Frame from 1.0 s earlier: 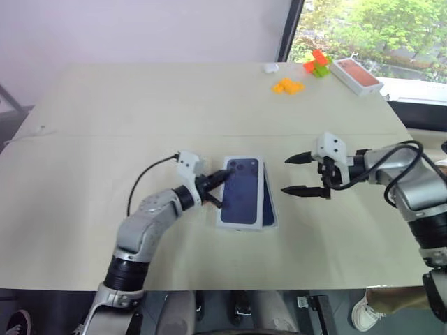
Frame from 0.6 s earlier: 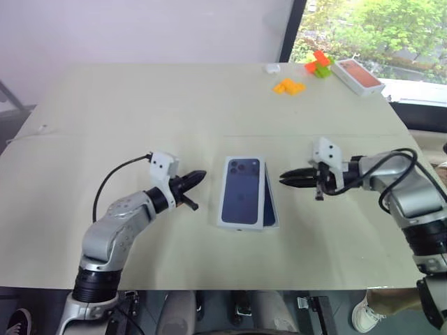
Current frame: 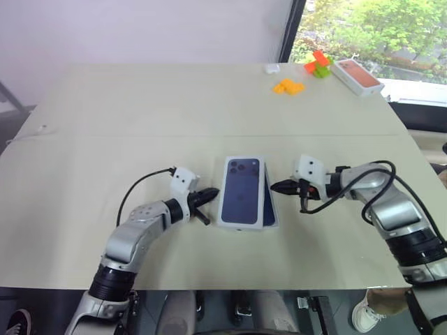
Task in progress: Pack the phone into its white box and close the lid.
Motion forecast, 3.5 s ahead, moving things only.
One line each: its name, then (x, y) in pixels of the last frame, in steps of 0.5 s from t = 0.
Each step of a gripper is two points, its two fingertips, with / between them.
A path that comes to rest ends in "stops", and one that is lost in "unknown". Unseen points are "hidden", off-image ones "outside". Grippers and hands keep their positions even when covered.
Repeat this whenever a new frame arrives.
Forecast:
white box lid with blue phone picture: (242, 193) (254, 192) (260, 193) stops
left gripper: (219, 191)/(217, 189) (231, 194)/(229, 192) (237, 186)/(235, 185) (241, 181)/(238, 180) (244, 176)/(242, 174) (242, 172)/(239, 170) (221, 169)/(214, 165) (196, 166)/(179, 154)
right gripper: (270, 188)/(270, 186) (272, 184)/(273, 181) (279, 178)/(279, 176) (275, 176)/(276, 174) (271, 174)/(272, 172) (269, 176)/(270, 174) (271, 172)/(273, 169) (272, 167)/(277, 156)

